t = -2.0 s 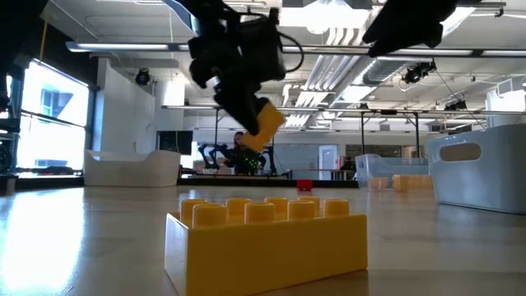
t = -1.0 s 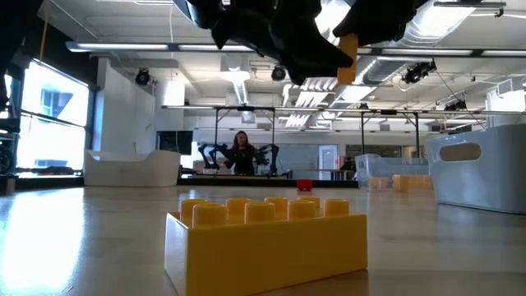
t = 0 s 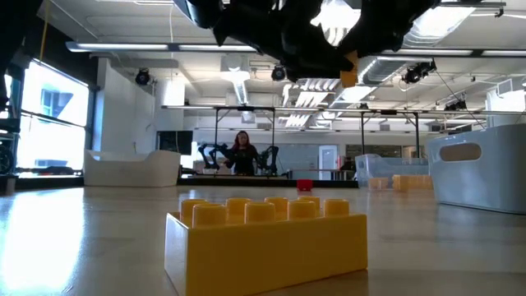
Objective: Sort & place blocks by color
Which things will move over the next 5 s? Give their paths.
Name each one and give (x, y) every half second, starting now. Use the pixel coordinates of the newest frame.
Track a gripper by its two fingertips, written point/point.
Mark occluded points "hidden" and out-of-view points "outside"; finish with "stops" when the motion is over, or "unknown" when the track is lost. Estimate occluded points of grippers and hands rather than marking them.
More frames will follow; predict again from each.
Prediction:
yellow toy block: (349, 65) (360, 97) (378, 123) (397, 149) (403, 160) (405, 162) (411, 165) (418, 168) (420, 173) (422, 178) (422, 182)
robot's left gripper: (347, 74)/(351, 69) (306, 118)/(312, 119) (288, 136)/(291, 136) (275, 142)/(274, 143) stops
robot's right gripper: (337, 53)/(340, 57) (348, 90)/(353, 91) (373, 113)/(379, 111) (386, 150)/(392, 148) (390, 157)/(403, 150) (395, 123)/(407, 119) (402, 140)/(414, 141) (401, 163)/(413, 161) (409, 160)/(420, 157) (431, 124)/(442, 130) (477, 82)/(485, 101)

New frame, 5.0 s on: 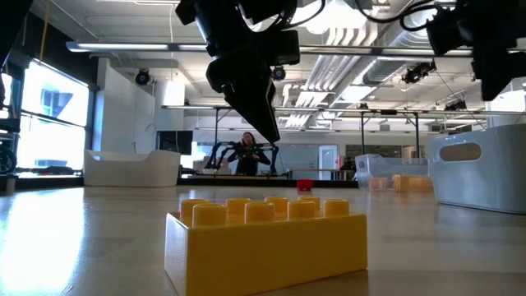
red toy block: hidden hidden hidden hidden hidden hidden hidden hidden hidden (378, 80) (354, 81)
robot's left gripper: (278, 140)/(275, 141) (278, 140)/(275, 141) (278, 140)/(275, 141) (277, 140)/(276, 141) (277, 140)/(275, 141) (277, 140)/(275, 141) (280, 139)/(277, 142) (303, 128)/(299, 129) (340, 91)/(336, 86) (350, 76)/(348, 70) (353, 73)/(351, 67)
robot's right gripper: (477, 82)/(485, 101) outside outside outside outside outside outside outside (447, 91)/(445, 91) (389, 91)/(389, 91) (357, 90)/(358, 90)

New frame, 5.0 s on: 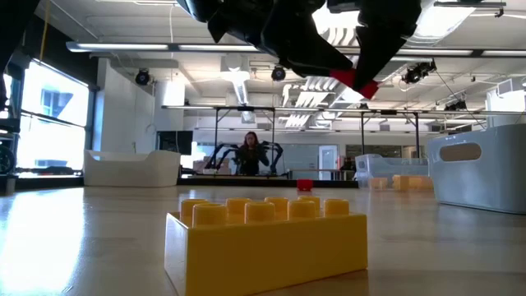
red toy block: (354, 81) (351, 83) (328, 117) (276, 140) (234, 147) (197, 143) (160, 140) (151, 140) hidden hidden hidden
robot's left gripper: (353, 73)/(351, 67) (349, 78)/(348, 76) (327, 105)/(326, 106) (275, 141)/(274, 144) (225, 118)/(224, 123) (183, 105)/(185, 109) (157, 127)/(160, 130) (150, 133)/(155, 138) (149, 133)/(157, 139) (156, 125)/(165, 129) (162, 100)/(171, 100)
robot's right gripper: (357, 90)/(358, 90) (351, 93)/(353, 94) (348, 94)/(353, 95) (337, 90)/(344, 92) (332, 88)/(339, 90) (321, 80)/(329, 87) (296, 60)/(296, 77) (315, 65)/(293, 93) (326, 14)/(278, 63) outside/(248, 5) (297, 54)/(239, 104)

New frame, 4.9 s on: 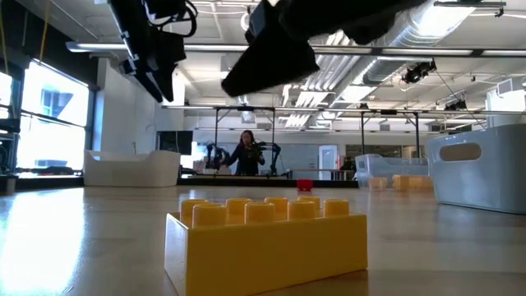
yellow toy block: (265, 245) (265, 245) (260, 244) (256, 229) (261, 168) (286, 127) (321, 108) (356, 114) (375, 132) (384, 157) (387, 176)
robot's left gripper: (162, 102)/(171, 102) (162, 99)/(171, 99) (162, 99)/(171, 99) (163, 99)/(171, 99) (165, 97)/(173, 97) (172, 94)/(179, 93) (189, 85)/(197, 82) (210, 67)/(219, 61) (219, 59)/(229, 49) (215, 63)/(225, 55) (194, 79)/(204, 77)
robot's right gripper: (292, 28)/(237, 84) (330, 169)/(254, 190) (332, 240)/(258, 228) (297, 241)/(267, 238) (266, 168)/(258, 170) (281, 124)/(283, 122) (321, 108)/(326, 105) (356, 115)/(361, 111) (373, 132)/(380, 130) (378, 151)/(388, 148) (368, 150)/(382, 148)

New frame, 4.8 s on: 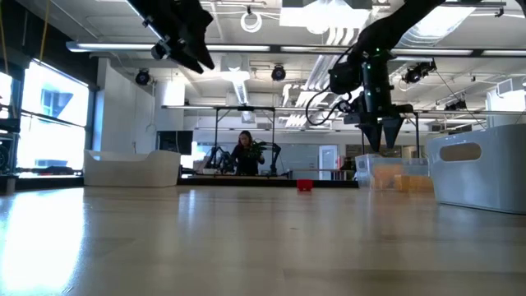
red toy block: (305, 185) (305, 185) (305, 185) (305, 185) (304, 185) (305, 185) (300, 176) (282, 155) (248, 90) (230, 59) (222, 44)
robot's left gripper: (204, 71)/(214, 67) (185, 84)/(196, 82) (182, 85)/(193, 84) (185, 82)/(196, 81) (185, 82)/(196, 81) (185, 82)/(196, 82) (186, 83)/(196, 82) (198, 83)/(203, 79) (199, 80)/(196, 71) (207, 59)/(200, 43) (215, 51)/(210, 35)
robot's right gripper: (378, 152)/(390, 148) (335, 139)/(349, 141) (295, 119)/(310, 126) (290, 146)/(307, 152) (292, 170)/(310, 175) (294, 184)/(313, 188) (300, 189)/(308, 190) (281, 161)/(288, 162) (249, 95)/(253, 102) (230, 59)/(233, 69) (219, 39)/(221, 50)

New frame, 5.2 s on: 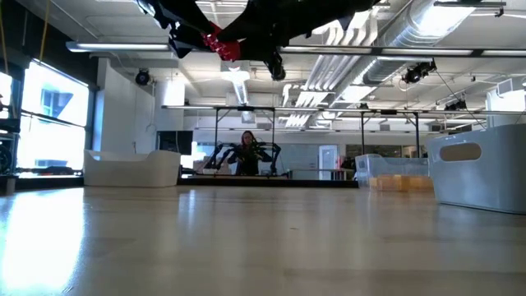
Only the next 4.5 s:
red toy block: (220, 42) (219, 51) (207, 72) (177, 97) (154, 118) (142, 148) (132, 158) stops
robot's left gripper: (216, 51)/(213, 35) (216, 45)/(215, 36) (206, 68)/(206, 63) (165, 95)/(170, 96) (151, 110)/(158, 112) (147, 132)/(155, 135) (153, 125)/(163, 127) (188, 74)/(194, 67) (181, 82)/(182, 72) (162, 78)/(156, 65)
robot's right gripper: (219, 39)/(222, 50) (219, 38)/(222, 50) (225, 57)/(233, 74) (229, 65)/(239, 82) (229, 65)/(239, 82) (234, 71)/(243, 87) (240, 75)/(248, 93) (265, 69)/(271, 82) (311, 52)/(317, 60) (336, 70)/(344, 72)

